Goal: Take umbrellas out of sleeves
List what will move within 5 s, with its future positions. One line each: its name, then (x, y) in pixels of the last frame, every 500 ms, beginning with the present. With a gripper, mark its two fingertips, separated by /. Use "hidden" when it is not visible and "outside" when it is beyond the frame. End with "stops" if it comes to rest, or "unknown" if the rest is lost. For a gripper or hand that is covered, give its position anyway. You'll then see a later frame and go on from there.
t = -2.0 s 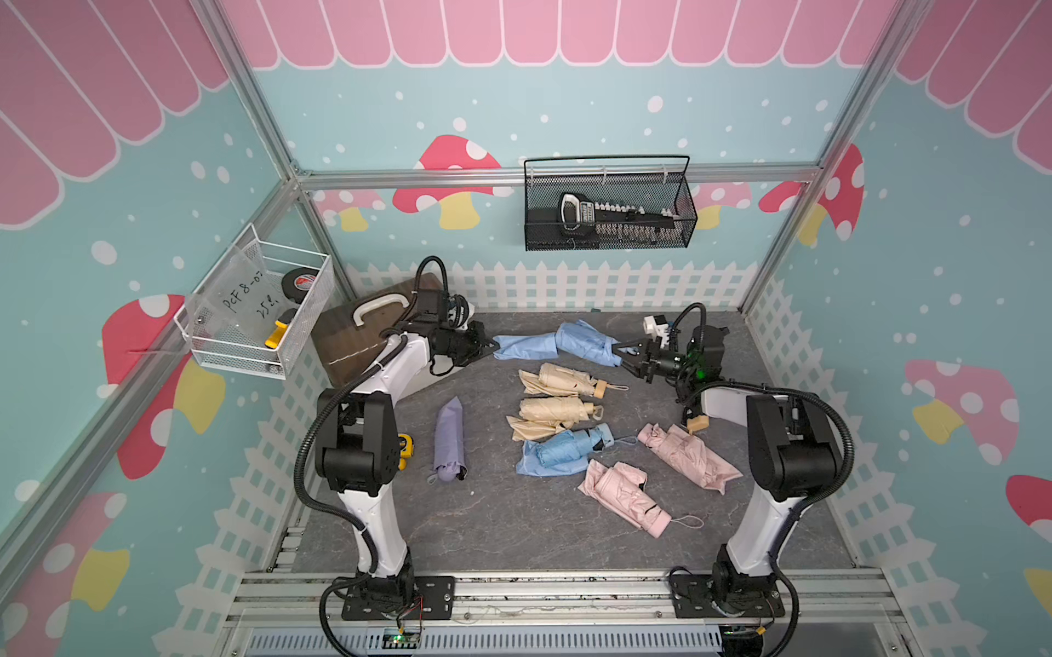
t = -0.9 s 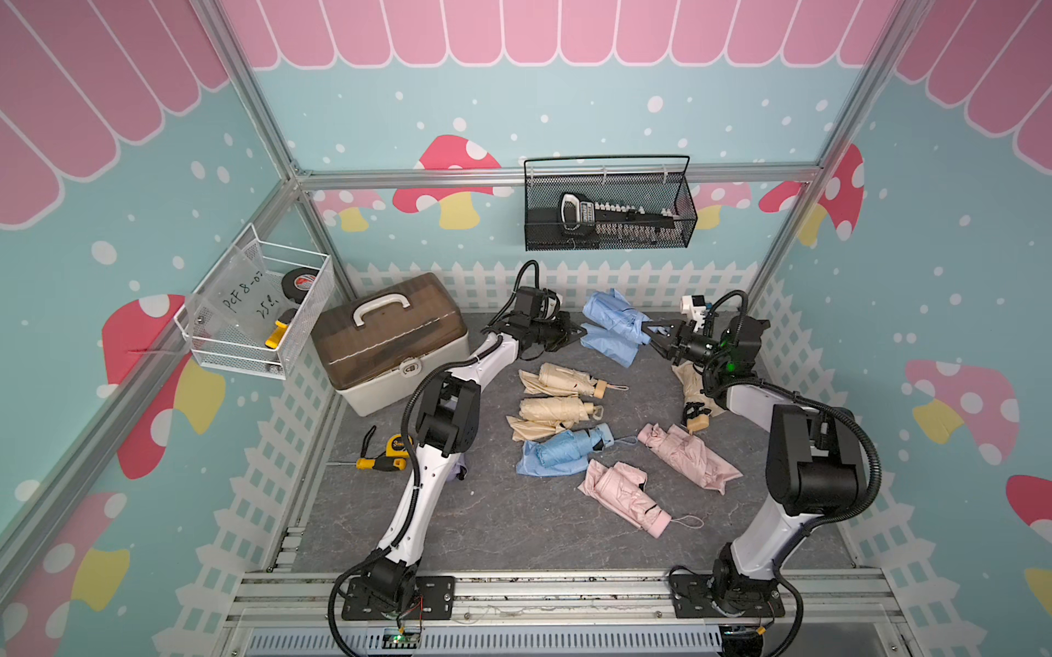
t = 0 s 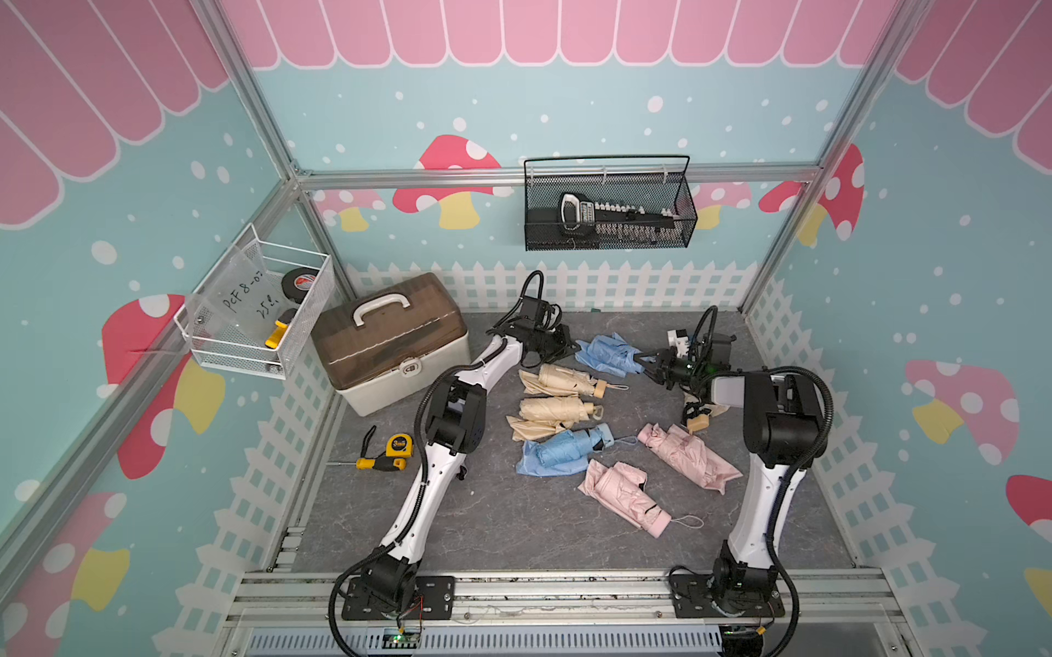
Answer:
purple folded umbrella: (449, 443) (449, 443) (449, 443) (449, 443) (449, 443) (449, 443) (450, 443) (461, 441) (506, 385) (538, 323) (549, 313)
purple umbrella sleeve: hidden hidden hidden hidden (449, 437) (449, 437) (450, 438) (459, 436) (503, 380) (533, 319) (545, 308)
robot's left gripper: (579, 349)/(580, 349) (570, 358)/(583, 349) (535, 353)/(561, 344) (497, 375)/(529, 367) (439, 423)/(477, 415) (432, 435)/(467, 424) (437, 444)/(464, 435) (457, 441)/(469, 436) (512, 371)/(521, 363) (537, 316)/(542, 306) (549, 306)/(552, 296)
robot's right gripper: (634, 356)/(636, 362) (635, 361)/(640, 369) (639, 364)/(651, 377) (640, 344)/(659, 352) (590, 379)/(611, 380) (575, 404)/(597, 402) (577, 407)/(598, 405) (581, 410)/(603, 408) (604, 375)/(624, 381) (597, 342)/(606, 351) (580, 341)/(585, 352)

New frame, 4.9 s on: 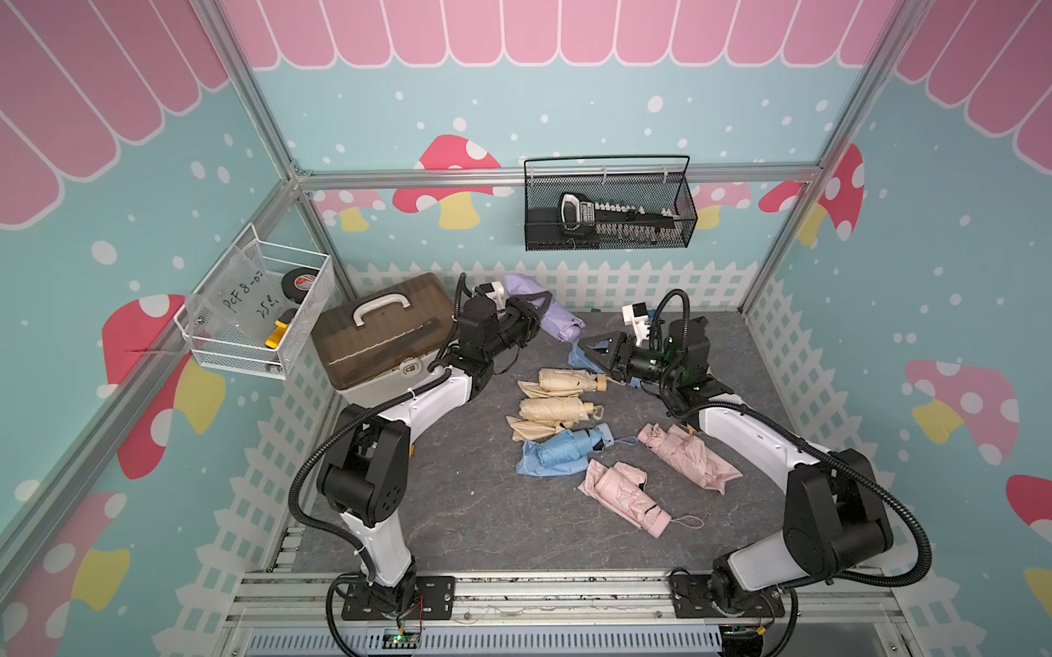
purple folded umbrella: (549, 312) (551, 315) (553, 314) (554, 316) (554, 317) (556, 319) (557, 314) (557, 314) (565, 327) (555, 349) (550, 365)
purple umbrella sleeve: (544, 307) (547, 312) (549, 310) (549, 311) (549, 312) (551, 314) (552, 309) (552, 309) (561, 324) (548, 347) (541, 365)
robot's left gripper: (548, 306)/(551, 297) (557, 311)/(558, 302) (560, 309)/(561, 300) (559, 310)/(560, 300) (559, 310)/(560, 301) (560, 313)/(562, 304) (563, 308)/(564, 300) (564, 310)/(566, 298) (545, 334)/(554, 307) (497, 349)/(520, 326) (508, 367)/(526, 350)
robot's right gripper: (580, 342)/(585, 353) (579, 331)/(583, 343) (577, 327)/(580, 339) (578, 326)/(579, 337) (581, 327)/(582, 339) (580, 327)/(580, 339) (578, 321)/(575, 334) (578, 322)/(576, 333) (581, 331)/(579, 341) (578, 346)/(580, 354) (573, 361)/(577, 368)

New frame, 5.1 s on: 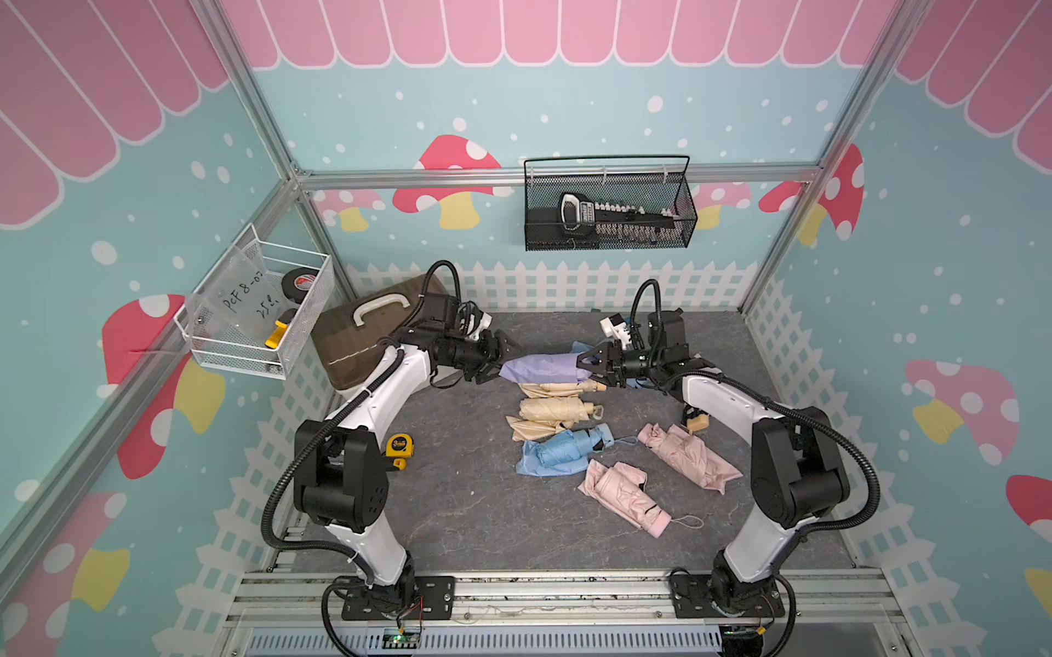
purple folded umbrella: (549, 368) (552, 366) (556, 364) (582, 351) (587, 328) (575, 320) (564, 328) (557, 347) (553, 348) (543, 345) (533, 343)
purple umbrella sleeve: (541, 368) (544, 366) (519, 370) (503, 381) (519, 345) (539, 337) (546, 347) (547, 353) (545, 352) (537, 350) (527, 345)
robot's left gripper: (508, 370)/(525, 354) (514, 369)/(517, 366) (499, 371)/(500, 370) (477, 379)/(477, 378) (495, 345)/(496, 344) (519, 336)/(520, 335) (525, 347)/(525, 346) (525, 355)/(526, 355) (512, 367)/(526, 354) (497, 374)/(519, 357) (488, 393)/(513, 378)
robot's right gripper: (573, 362)/(576, 369) (573, 358)/(577, 365) (574, 358)/(577, 366) (608, 344)/(610, 353) (615, 322)/(615, 331) (602, 315)/(601, 324) (584, 324)/(585, 333) (576, 339)/(579, 348) (573, 343)/(578, 351) (562, 338)/(568, 345) (547, 349)/(554, 354)

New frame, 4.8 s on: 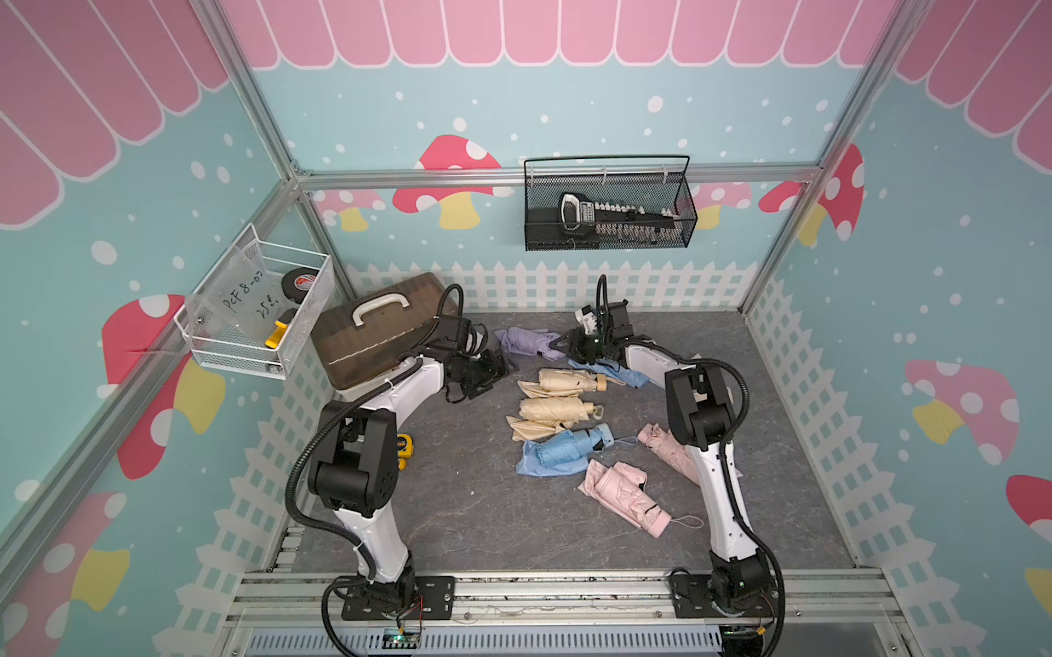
robot's left gripper: (493, 385)/(517, 369) (484, 392)/(510, 376) (473, 391)/(500, 375) (450, 382)/(484, 367) (411, 398)/(452, 384) (395, 405)/(437, 392) (388, 402)/(431, 389) (388, 401)/(428, 387) (402, 396)/(441, 390) stops
robot's right gripper: (551, 345)/(558, 351) (547, 351)/(560, 360) (556, 342)/(579, 349) (592, 343)/(619, 344) (641, 391)/(676, 385) (670, 384)/(706, 383) (667, 402)/(702, 398) (671, 404)/(707, 400) (672, 397)/(710, 393) stops

